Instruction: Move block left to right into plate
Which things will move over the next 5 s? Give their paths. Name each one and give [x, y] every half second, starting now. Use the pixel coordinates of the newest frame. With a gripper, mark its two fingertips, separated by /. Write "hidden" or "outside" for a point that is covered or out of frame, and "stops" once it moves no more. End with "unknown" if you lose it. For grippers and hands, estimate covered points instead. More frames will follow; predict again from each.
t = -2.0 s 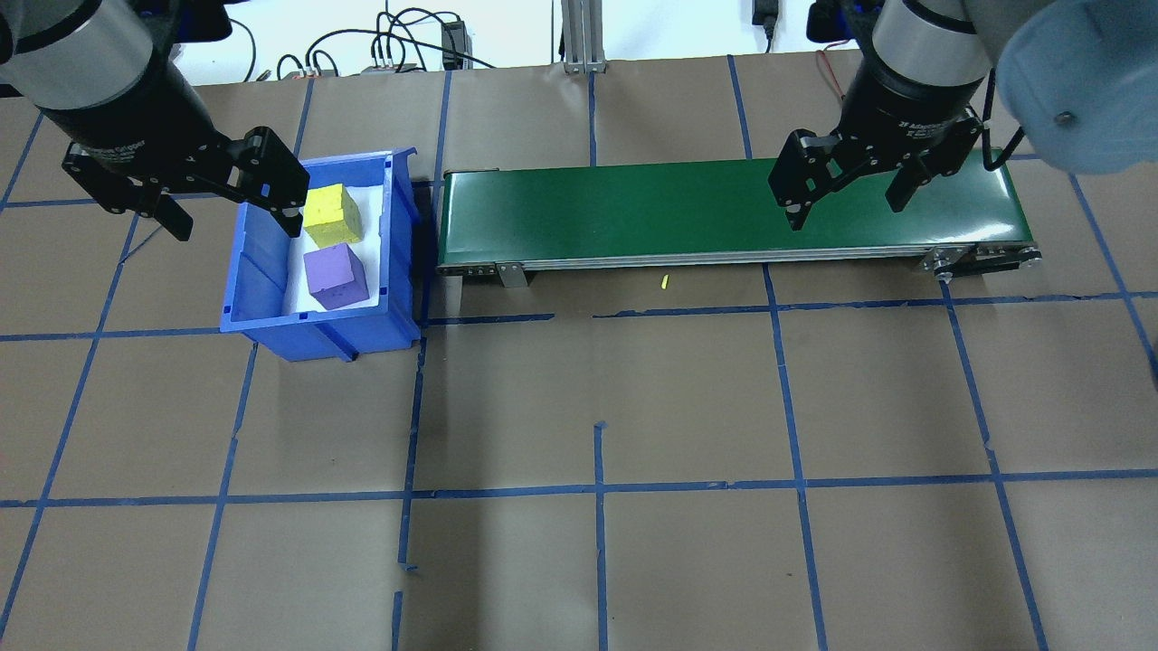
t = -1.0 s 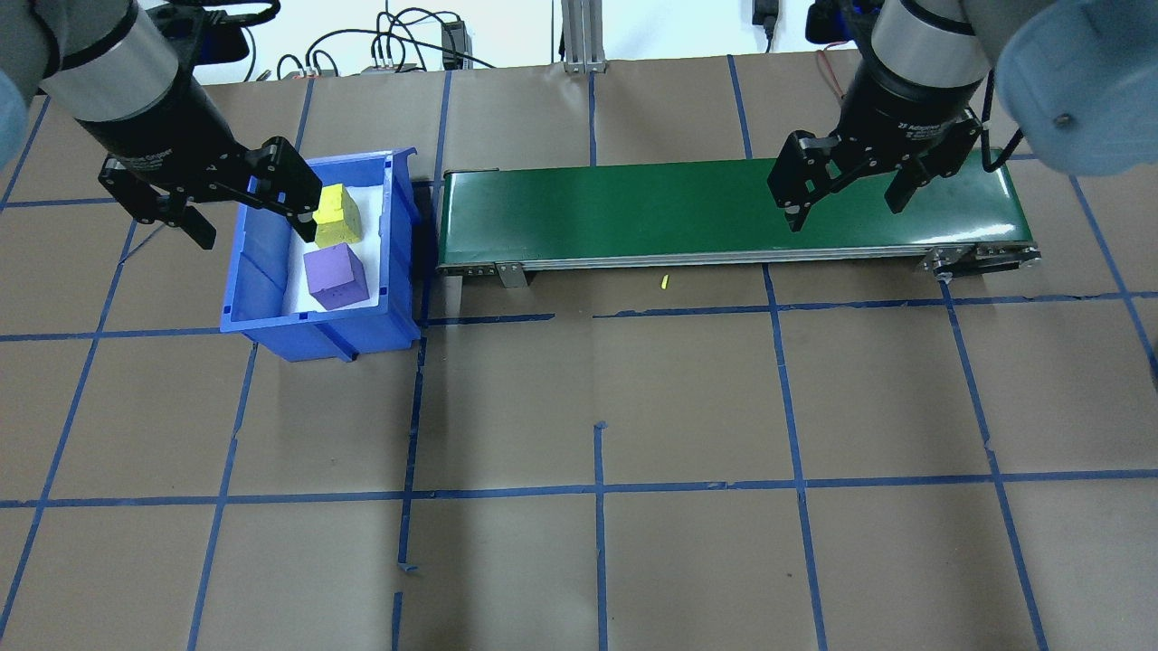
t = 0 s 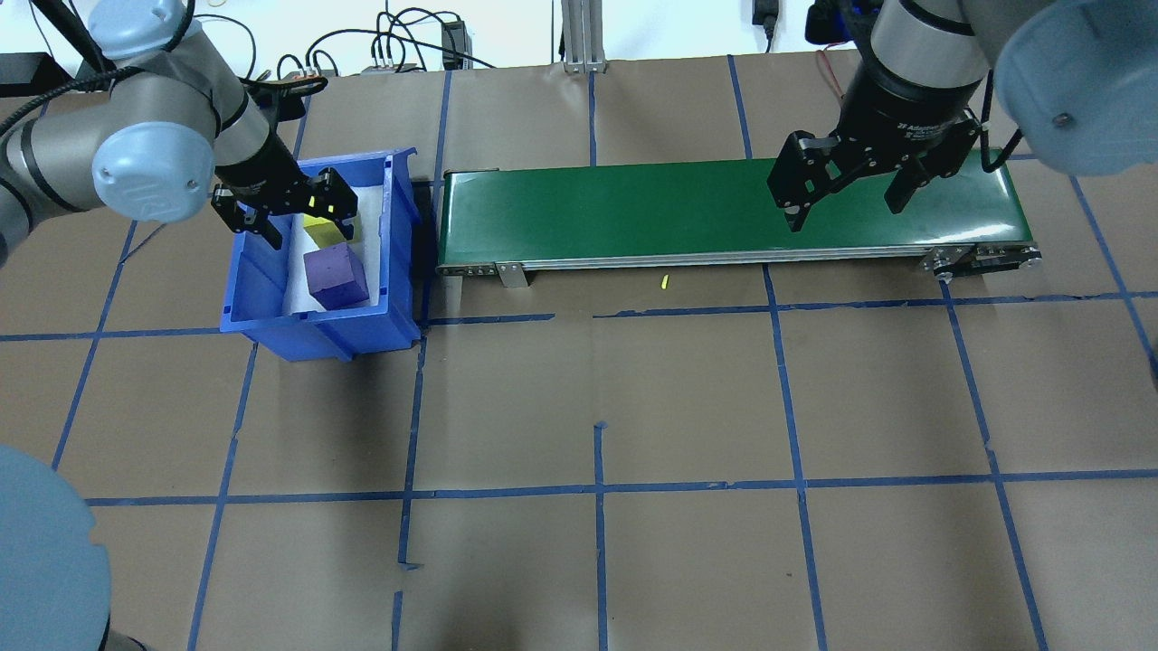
purple block: [337, 277] [337, 277] [327, 260] [320, 221] [380, 181] [443, 179] [471, 192] [492, 200] [518, 197] [541, 195] [566, 195]
left gripper: [275, 246]/[349, 235] [295, 275]/[358, 262] [293, 265]/[353, 253] [285, 220]/[347, 212] [346, 178]/[407, 175] [414, 178]/[470, 176] [440, 189]/[495, 188] [440, 184]/[504, 183] [382, 145]/[458, 144] [311, 153]/[387, 145] [300, 189]/[371, 178]
right gripper: [796, 228]/[894, 210] [796, 228]/[894, 210] [795, 229]/[893, 211] [794, 230]/[892, 212] [794, 230]/[892, 212] [794, 229]/[892, 211] [781, 228]/[876, 212] [742, 220]/[828, 210] [702, 185]/[777, 180] [685, 170]/[752, 167] [680, 168]/[747, 166]

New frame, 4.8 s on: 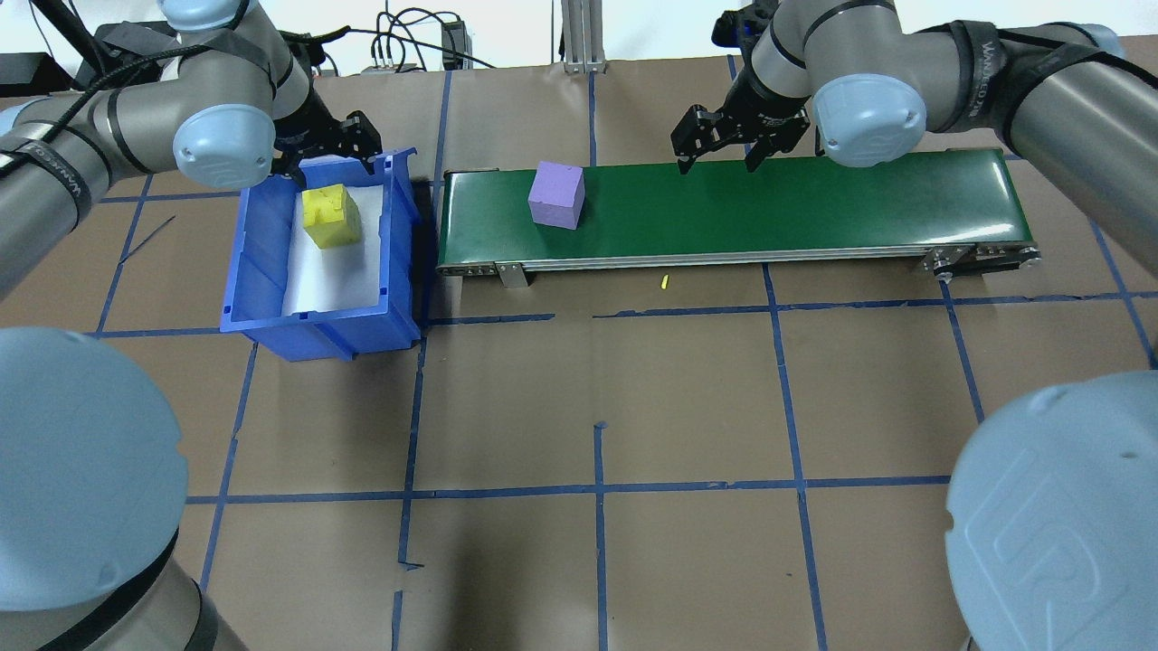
purple block: [557, 195] [582, 193] [605, 193] [630, 192] [653, 192] [678, 191] [702, 189] [725, 188] [769, 184] [919, 173] hidden
yellow block: [331, 215] [331, 215] [328, 214] [327, 216] [329, 218] [326, 207] [331, 185] [380, 175] [456, 185] [490, 198] [512, 200]
left gripper: [300, 181]/[373, 172] [298, 201]/[368, 188] [296, 204]/[365, 191] [290, 197]/[361, 182] [295, 213]/[363, 203] [296, 206]/[353, 200] [299, 182]/[355, 179] [347, 169]/[405, 168] [426, 181]/[482, 181] [448, 192]/[511, 191] [408, 179]/[484, 176]
right gripper: [682, 172]/[749, 168] [676, 163]/[743, 163] [672, 161]/[739, 167] [671, 159]/[740, 174] [671, 162]/[740, 178] [673, 164]/[741, 181] [677, 167]/[745, 185] [692, 174]/[756, 187] [740, 177]/[798, 179] [892, 172]/[949, 155] outside

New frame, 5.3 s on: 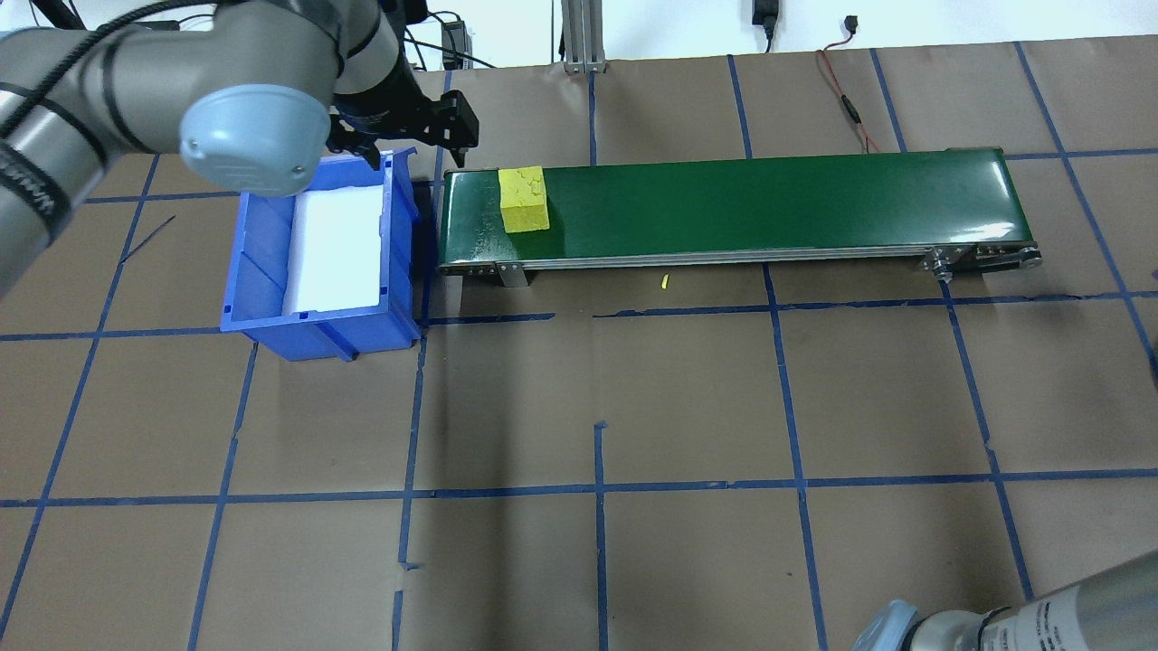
yellow block: [523, 199] [547, 199] [570, 197] [593, 197] [616, 195] [638, 195] [661, 195] [685, 193] [710, 193] [734, 192] [757, 192]
left gripper: [376, 168]/[460, 165] [225, 197]/[332, 192] [197, 228]/[306, 221] [209, 235]/[317, 228] [215, 237]/[322, 230] stops
right gripper: outside outside outside outside [986, 201]/[1058, 194] [856, 169]/[928, 170] [781, 155]/[849, 165] [770, 162]/[836, 177] [761, 181]/[826, 197] [749, 186]/[814, 202] [749, 185]/[812, 201]

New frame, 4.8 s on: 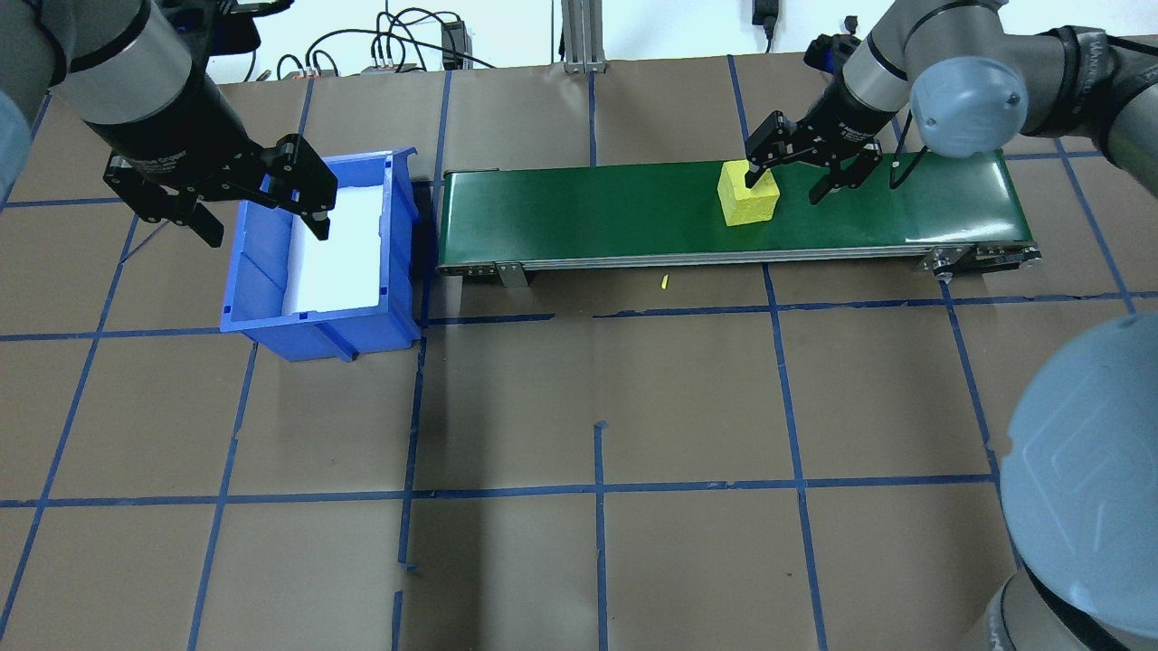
yellow block: [749, 192] [773, 192] [808, 192] [932, 190] hidden hidden hidden hidden hidden hidden hidden
right gripper: [749, 184]/[812, 201] [749, 186]/[812, 201] [792, 195]/[839, 181] [918, 199]/[960, 171] outside outside outside outside outside outside [850, 248]/[960, 249]

